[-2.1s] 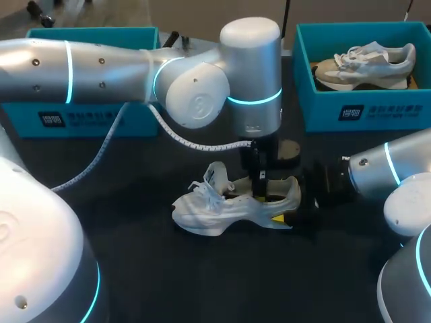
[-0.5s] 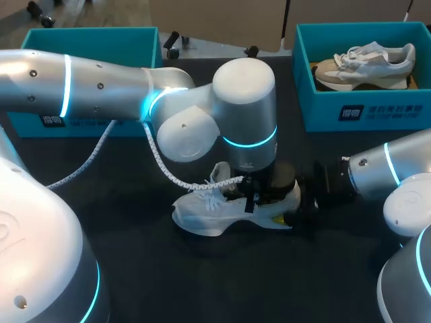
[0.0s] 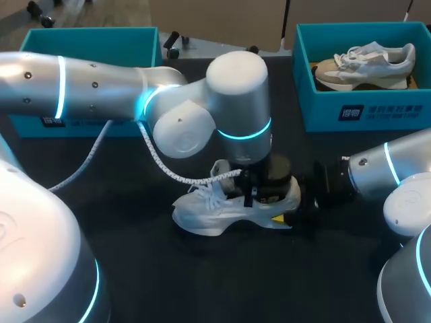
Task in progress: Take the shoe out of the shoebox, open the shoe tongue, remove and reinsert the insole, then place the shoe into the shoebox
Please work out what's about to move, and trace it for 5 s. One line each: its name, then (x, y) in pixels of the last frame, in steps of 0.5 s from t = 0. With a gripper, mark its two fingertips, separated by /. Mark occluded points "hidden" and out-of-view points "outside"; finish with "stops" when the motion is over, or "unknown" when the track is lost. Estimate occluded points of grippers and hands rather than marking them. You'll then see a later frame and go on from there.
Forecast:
blue and black insole: (238, 203) (239, 200) (240, 196) (245, 192) (250, 189) (250, 190) (250, 190) (250, 190) (251, 189) (255, 185) (273, 168)
robot's left gripper: (255, 204)/(255, 206) (253, 196)/(253, 197) (252, 189)/(252, 190) (257, 178)/(257, 179) (266, 176)/(266, 182) (265, 164)/(264, 193) (264, 162)/(265, 195) (267, 172)/(269, 195) (271, 180)/(273, 191) (277, 177)/(277, 179) (295, 154)/(295, 156)

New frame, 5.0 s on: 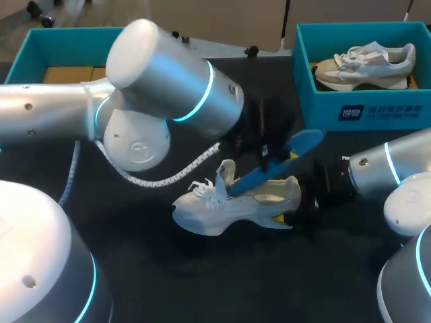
blue and black insole: (273, 168) (311, 128) (341, 93) (357, 74) (363, 63) (364, 59) (348, 66) (323, 89) (301, 112) (283, 131) (275, 139)
robot's left gripper: (295, 154)/(295, 156) (332, 112)/(332, 114) (366, 73)/(367, 75) (373, 51)/(374, 52) (380, 31)/(381, 32) (378, 31)/(379, 31) (366, 24)/(366, 24) (339, 48)/(339, 46) (315, 73)/(316, 72) (296, 89)/(296, 87) (283, 93)/(283, 92)

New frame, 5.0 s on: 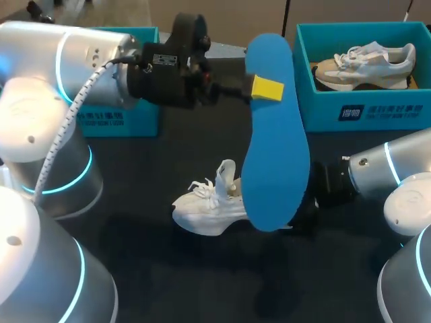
robot's right gripper: (274, 219)/(273, 194) (274, 222)/(274, 192) (274, 217)/(274, 188) (279, 213)/(279, 183) (287, 212)/(286, 183) (289, 207)/(289, 176) (289, 205)/(292, 174) (289, 200)/(292, 170) (287, 197)/(286, 166) stops

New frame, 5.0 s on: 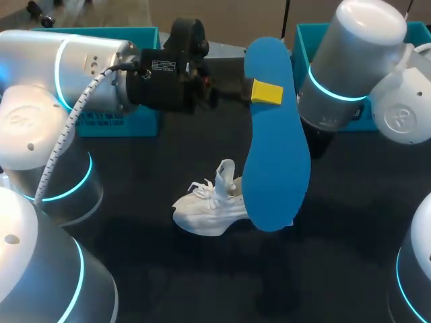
white sneaker: (235, 203) (235, 203) (235, 203) (235, 203) (234, 196) (234, 189) (238, 178) (241, 172) (242, 171) (242, 177) (242, 185)
robot's right gripper: (284, 196)/(283, 166) (282, 192)/(280, 161) (266, 191)/(264, 163) (256, 198)/(254, 176) (253, 194)/(253, 191) (257, 186)/(257, 185) (264, 181)/(265, 180) (263, 178)/(264, 178) (260, 179)/(261, 179) (257, 188)/(258, 188) (257, 194)/(259, 194)

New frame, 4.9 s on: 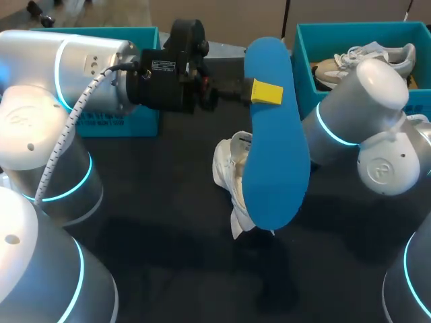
blue and black insole: (275, 141) (275, 141) (275, 141) (275, 141) (275, 141) (275, 141) (275, 141) (275, 141) (272, 138) (256, 125) (247, 116)
robot's left gripper: (282, 97)/(282, 96) (282, 97)/(282, 96) (282, 97)/(282, 96) (282, 97)/(282, 96) (282, 97)/(282, 96) (282, 97)/(282, 96) (282, 97)/(282, 96) (282, 97)/(282, 96) (282, 102)/(282, 101) (262, 108)/(262, 109) (246, 107)/(246, 109)
robot's right gripper: (258, 194)/(259, 194) (246, 191)/(264, 193) (243, 176)/(271, 178) (246, 177)/(274, 179) (247, 170)/(271, 175) (260, 145)/(275, 156) (260, 130)/(267, 150) (272, 116)/(275, 143) (280, 114)/(281, 143) stops

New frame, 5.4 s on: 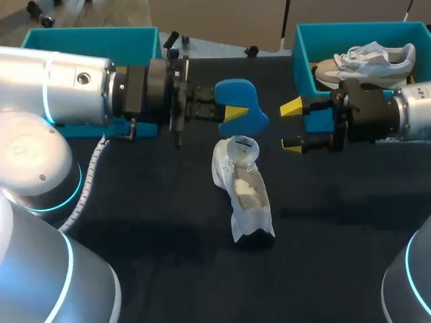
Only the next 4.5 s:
blue and black insole: (240, 108) (238, 121) (238, 127) (243, 131) (250, 136) (257, 140) (261, 144) (265, 147) (267, 151) (266, 156)
robot's left gripper: (248, 107)/(247, 109) (245, 122)/(245, 124) (242, 133)/(242, 135) (248, 143)/(248, 144) (259, 151)/(258, 152) (269, 152)/(269, 153) (269, 155)/(269, 158) (256, 143)/(249, 166) (245, 140)/(232, 166) (243, 131)/(223, 160)
robot's right gripper: (281, 115)/(282, 143) (280, 115)/(282, 143) (280, 114)/(282, 143) (277, 111)/(278, 140) (262, 108)/(263, 138) (261, 119)/(261, 131) (262, 124)/(263, 126) (267, 129)/(267, 131) (270, 138)/(270, 139) (267, 145)/(267, 146)

